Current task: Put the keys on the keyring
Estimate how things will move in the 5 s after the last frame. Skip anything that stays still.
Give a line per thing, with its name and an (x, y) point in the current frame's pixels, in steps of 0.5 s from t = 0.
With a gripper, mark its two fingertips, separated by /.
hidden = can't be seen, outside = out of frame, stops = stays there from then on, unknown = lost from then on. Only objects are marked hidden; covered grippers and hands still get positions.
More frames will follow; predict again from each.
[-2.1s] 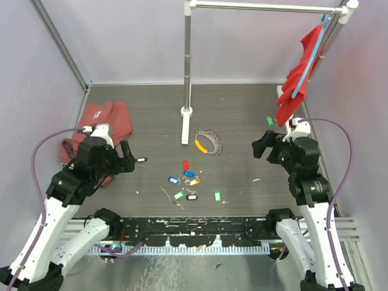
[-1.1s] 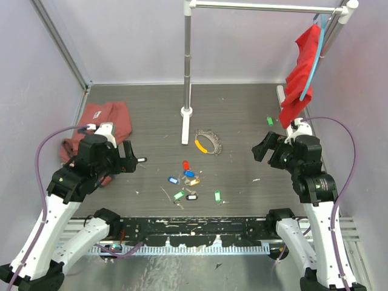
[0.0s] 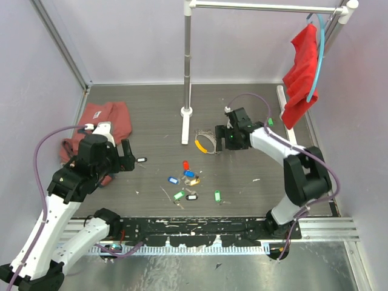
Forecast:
large keyring with yellow grip: (208, 142) (208, 142) (207, 143) (208, 142) (210, 138) (212, 137) (209, 147) (198, 158) (197, 153) stops
robot's left gripper: (111, 159)/(134, 158) (111, 159)/(133, 157) (112, 159)/(134, 158) (111, 159)/(134, 157) (109, 159)/(132, 157) (114, 159)/(136, 158) (127, 162)/(145, 164) (124, 155)/(141, 161) (143, 144)/(157, 154) (157, 133)/(166, 147) (175, 139)/(179, 147)
robot's right gripper: (218, 150)/(235, 149) (210, 138)/(223, 135) (209, 139)/(217, 137) (213, 137)/(214, 136) (215, 129)/(216, 129) (219, 129)/(220, 129) (218, 141)/(219, 140) (207, 152)/(208, 151) (211, 145)/(212, 145) (207, 142)/(207, 142) (208, 143)/(209, 142)

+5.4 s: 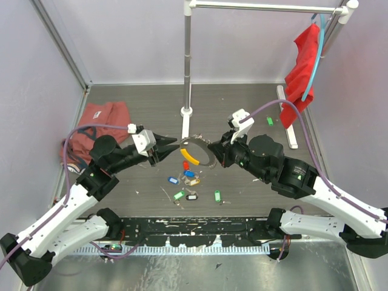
large keyring with yellow grip: (198, 152) (198, 152) (199, 153) (199, 154) (200, 154) (179, 159) (179, 166) (187, 165) (188, 168) (186, 176) (189, 175)
robot's left gripper: (177, 140)/(179, 145) (179, 139)/(183, 150) (180, 142)/(183, 148) (181, 144)/(181, 144) (179, 144)/(179, 144) (181, 144)/(181, 144) (184, 154)/(184, 154) (183, 154)/(183, 154) (184, 155)/(184, 155) stops
robot's right gripper: (210, 145)/(211, 144) (210, 146)/(211, 146) (210, 146)/(211, 145) (211, 146)/(212, 146) (212, 147)/(213, 146) (220, 146)/(227, 142) (215, 154)/(222, 148) (195, 168)/(197, 163) (187, 166)/(189, 161) (185, 163)/(186, 160) (184, 163)/(185, 160)

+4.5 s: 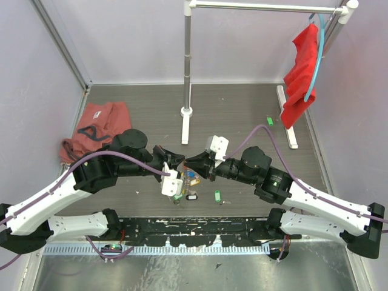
large keyring with yellow grip: (186, 176) (189, 175) (188, 176) (184, 177) (184, 176) (185, 178) (183, 179) (181, 180) (183, 180) (187, 178) (195, 175)
robot's left gripper: (184, 158)/(184, 158) (184, 158)/(184, 158) (183, 158)/(183, 158) (183, 159)/(183, 159) (184, 157)/(184, 157) (184, 159)/(184, 159) (184, 162)/(184, 162) (185, 163)/(185, 163) (185, 163)/(185, 163) (185, 158)/(184, 163) (172, 144)/(178, 160)
robot's right gripper: (185, 163)/(186, 160) (184, 163)/(185, 160) (182, 163)/(183, 160) (182, 165)/(184, 161) (182, 168)/(182, 164) (190, 169)/(192, 162) (187, 169)/(189, 162) (184, 170)/(186, 162) (184, 167)/(184, 163) (184, 163)/(184, 163) (196, 159)/(196, 159)

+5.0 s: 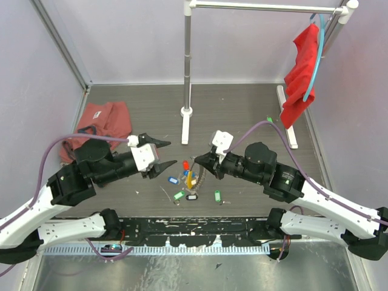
large keyring with yellow grip: (195, 175) (202, 180) (210, 178) (213, 173) (197, 175) (207, 150) (194, 167) (206, 168) (214, 166) (215, 167) (203, 167)
robot's left gripper: (172, 144)/(178, 160) (171, 156)/(183, 167) (172, 164)/(190, 177) (159, 155)/(176, 172) (155, 152)/(165, 170) (167, 145)/(179, 165) (185, 154)/(187, 161) (197, 150)/(199, 156) (202, 147)/(203, 153) (204, 149)/(205, 152) (205, 152)/(205, 152)
robot's right gripper: (196, 159)/(196, 159) (209, 165)/(209, 165) (211, 167)/(211, 167) (215, 161)/(215, 161) (199, 165)/(199, 165) (204, 141)/(204, 141) (209, 151)/(209, 151) (209, 149)/(209, 149) (208, 150)/(208, 150) stops

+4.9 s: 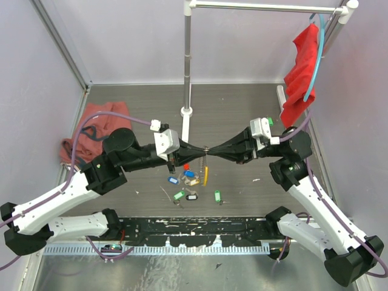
large keyring with yellow grip: (204, 167) (201, 165) (195, 169) (189, 173) (194, 174) (197, 173) (191, 174) (196, 174) (198, 174) (193, 171) (201, 173)
robot's left gripper: (206, 152)/(206, 152) (200, 151)/(200, 151) (196, 153)/(196, 153) (192, 155)/(192, 155) (197, 158)/(197, 158) (198, 158)/(198, 158) (198, 158)/(198, 158) (198, 158)/(198, 158) (199, 156)/(199, 159) (191, 149)/(192, 157) (195, 151)/(197, 159)
robot's right gripper: (208, 151)/(208, 151) (212, 156)/(211, 148) (211, 157)/(211, 150) (210, 154)/(210, 146) (211, 161)/(211, 153) (202, 161)/(202, 153) (199, 159)/(199, 154) (199, 159)/(199, 155) (199, 157)/(199, 157) (197, 156)/(197, 156) (203, 157)/(203, 157)

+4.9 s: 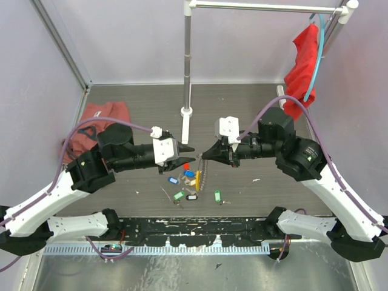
robot's left gripper: (195, 151)/(196, 158) (200, 155)/(200, 163) (201, 160)/(201, 165) (201, 160)/(201, 164) (201, 161)/(201, 161) (196, 159)/(196, 159) (199, 158)/(199, 158) (199, 158)/(199, 158) (197, 154)/(198, 162) (200, 159)/(200, 166) (203, 162)/(203, 167)
robot's right gripper: (203, 156)/(203, 156) (203, 161)/(203, 161) (203, 161)/(203, 161) (203, 162)/(203, 162) (203, 165)/(203, 160) (205, 163)/(206, 156) (201, 161)/(201, 155) (199, 158)/(199, 158) (203, 161)/(203, 161) (205, 165)/(205, 165) (205, 165)/(205, 165)

